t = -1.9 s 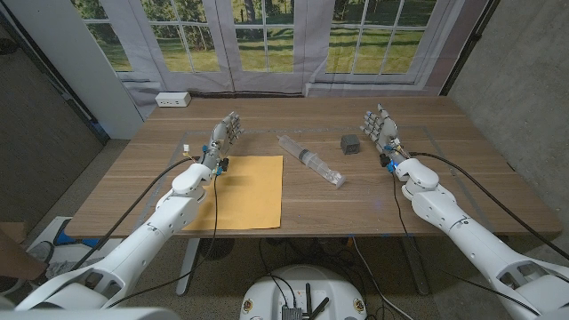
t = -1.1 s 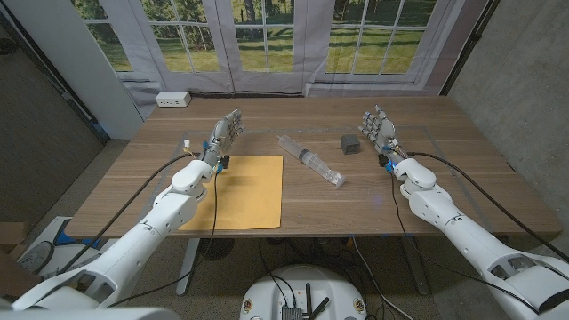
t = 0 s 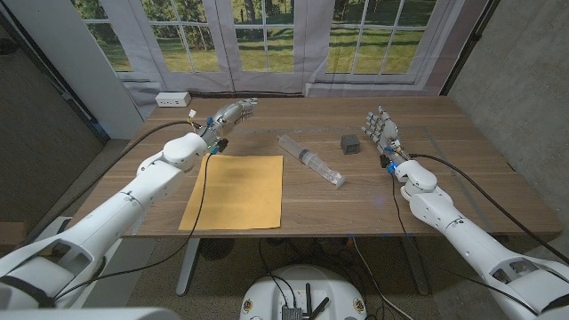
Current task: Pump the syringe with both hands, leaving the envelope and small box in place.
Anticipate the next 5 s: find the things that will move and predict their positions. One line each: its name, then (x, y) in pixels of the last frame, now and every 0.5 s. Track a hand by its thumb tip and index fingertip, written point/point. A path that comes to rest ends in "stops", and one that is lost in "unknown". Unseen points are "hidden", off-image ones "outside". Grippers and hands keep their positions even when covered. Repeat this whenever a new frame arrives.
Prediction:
left robot hand: (252, 104)/(256, 100) (262, 109)/(266, 100) (272, 114)/(276, 101) (277, 123)/(284, 107) (279, 131)/(291, 113) (278, 138)/(298, 119) (277, 142)/(300, 126) (280, 147)/(304, 129) (284, 154)/(309, 134) (287, 160)/(310, 140) (288, 162)/(309, 146)

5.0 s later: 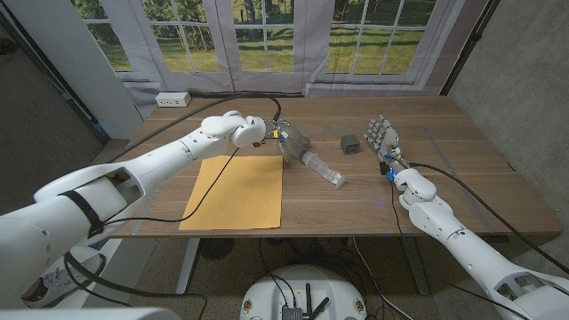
clear plastic syringe: (310, 160) (310, 160) (311, 160) (312, 159) (313, 159) (312, 159) (311, 156) (314, 151) (320, 146) (331, 146) (341, 145)
left robot hand: (288, 162)/(309, 146) (289, 162)/(307, 148) (290, 161)/(306, 150) (292, 158)/(305, 150) (294, 157)/(305, 150) (294, 156)/(304, 149) (293, 155)/(303, 148) (295, 150)/(305, 140) (299, 148)/(310, 136) (307, 148)/(317, 137) (315, 148)/(323, 136)
right robot hand: (381, 114)/(373, 120) (382, 114)/(373, 121) (382, 115)/(374, 121) (383, 115)/(374, 121) (384, 115)/(375, 120) (384, 114)/(375, 120) (384, 113)/(375, 119) (384, 112)/(375, 118) (387, 111)/(378, 117) (389, 111)/(380, 117) (393, 111)/(385, 116)

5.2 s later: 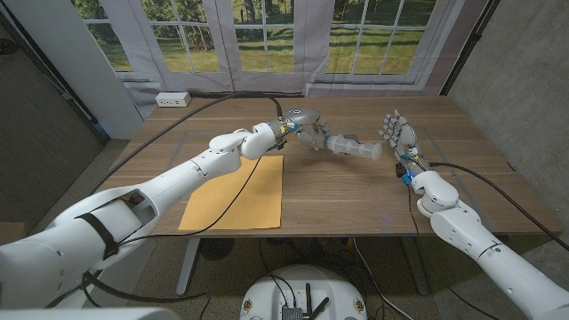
clear plastic syringe: (345, 145) (351, 141) (354, 138) (357, 135) (359, 133) stops
left robot hand: (317, 148)/(325, 135) (324, 148)/(332, 132) (328, 147)/(335, 131) (331, 146)/(338, 130) (334, 146)/(341, 130) (336, 145)/(343, 129) stops
right robot hand: (396, 110)/(388, 116) (401, 111)/(394, 116) (408, 112)/(403, 115) (415, 114)/(411, 114) (418, 116)/(417, 110) (419, 115)/(422, 107) (416, 115)/(423, 106) (412, 116)/(422, 105) (403, 119)/(413, 108) (397, 122)/(405, 109) (392, 123)/(399, 109)

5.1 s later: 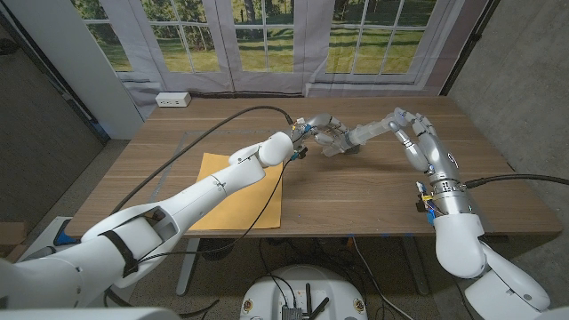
clear plastic syringe: (363, 133) (362, 133) (361, 132) (360, 132) (358, 132) (357, 132) (354, 134) (352, 135) (350, 136) (347, 138) (345, 140)
right robot hand: (391, 123)/(397, 109) (389, 122)/(395, 109) (386, 122)/(393, 108) (384, 122)/(390, 108) (381, 121)/(387, 108) (378, 120)/(383, 109) (374, 123)/(379, 111) (370, 125)/(375, 114) (366, 128)/(371, 117) (360, 131)/(365, 121) (356, 135)/(361, 124)

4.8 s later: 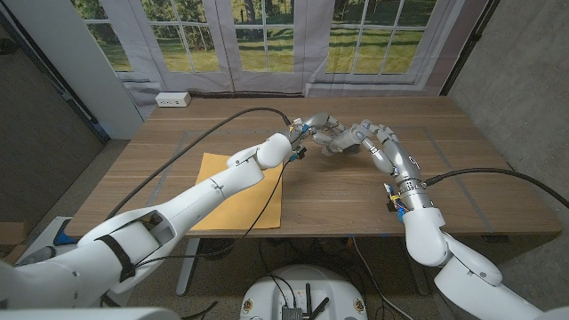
clear plastic syringe: (346, 140) (344, 140) (343, 141) (343, 142) (343, 142) (343, 142) (343, 142) (342, 141) (339, 140) (333, 140) (328, 140)
left robot hand: (337, 147)/(342, 131) (336, 147)/(341, 131) (336, 148)/(341, 132) (336, 148)/(341, 132) (336, 148)/(341, 132) (335, 148)/(341, 132) (335, 148)/(340, 132) (333, 148)/(340, 132) (330, 148)/(336, 132) (323, 148)/(331, 132) (319, 150)/(326, 133)
right robot hand: (357, 133)/(363, 123) (353, 138)/(357, 126) (351, 140)/(355, 128) (351, 140)/(355, 128) (352, 140)/(356, 128) (354, 139)/(360, 128) (359, 136)/(363, 124) (363, 131)/(368, 120) (366, 124)/(373, 116) (373, 122)/(378, 113) (377, 118)/(381, 110)

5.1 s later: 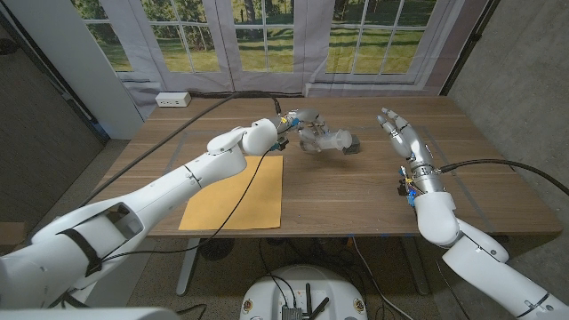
clear plastic syringe: (326, 140) (322, 145) (320, 150) (318, 153) (318, 156) (318, 159) stops
left robot hand: (318, 150)/(325, 133) (314, 153)/(322, 138) (310, 155)/(320, 143) (307, 158)/(320, 147) (306, 160)/(320, 149) (306, 162)/(321, 152) (307, 165)/(321, 155) (307, 166)/(321, 155) stops
right robot hand: (378, 116)/(382, 109) (383, 115)/(386, 108) (393, 115)/(391, 108) (394, 124)/(393, 107) (391, 127)/(392, 108) (389, 129)/(392, 110) (387, 130)/(391, 112) (385, 132)/(391, 114) stops

